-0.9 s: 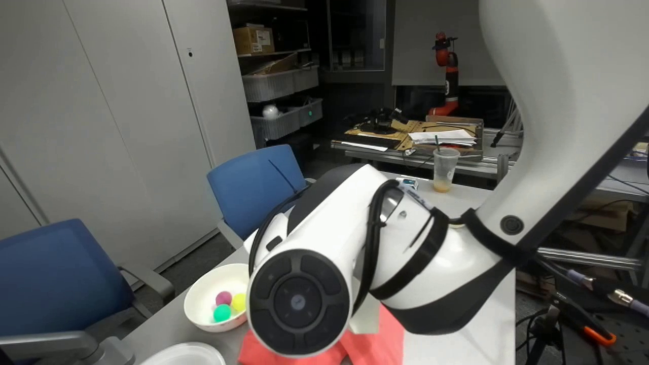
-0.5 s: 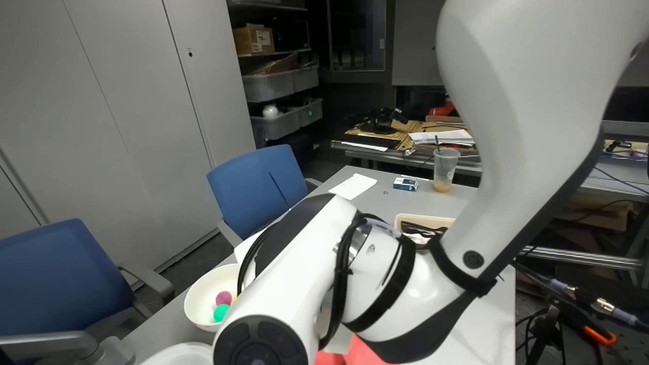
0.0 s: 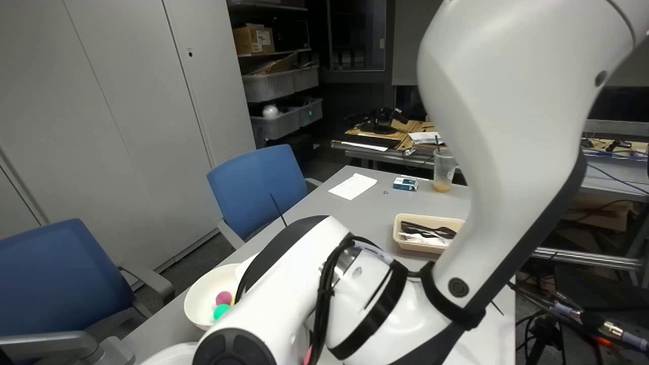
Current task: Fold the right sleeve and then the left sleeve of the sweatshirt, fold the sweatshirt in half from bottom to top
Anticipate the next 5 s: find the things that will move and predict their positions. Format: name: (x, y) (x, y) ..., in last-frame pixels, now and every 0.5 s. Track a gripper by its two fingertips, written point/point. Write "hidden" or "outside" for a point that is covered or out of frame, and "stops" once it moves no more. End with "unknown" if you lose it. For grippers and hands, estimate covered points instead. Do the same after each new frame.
gripper: (308, 271)/(297, 311) (330, 285)/(319, 334) (379, 255)/(371, 300) (380, 257)/(372, 303) (361, 289)/(357, 338) (370, 317)/outside (384, 335)/outside (386, 351)/outside outside outside (384, 316)/(384, 318)

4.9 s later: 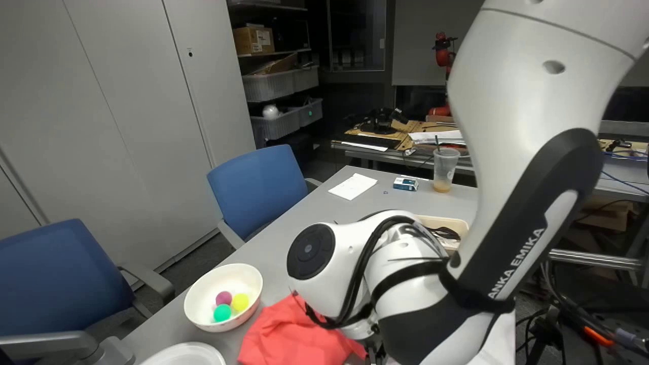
coral red sweatshirt: (317, 342) (318, 328) (319, 315) (319, 315) (321, 314) (323, 311) stops
gripper: (386, 342)/(386, 344) (370, 252)/(370, 254) (357, 226)/(356, 227) (356, 228)/(355, 230) (349, 196)/(348, 197) (348, 189)/(345, 196) (348, 176)/(338, 200) (358, 141)/(343, 173) (389, 122)/(365, 156) (398, 138)/(366, 167) (407, 154)/(369, 180)

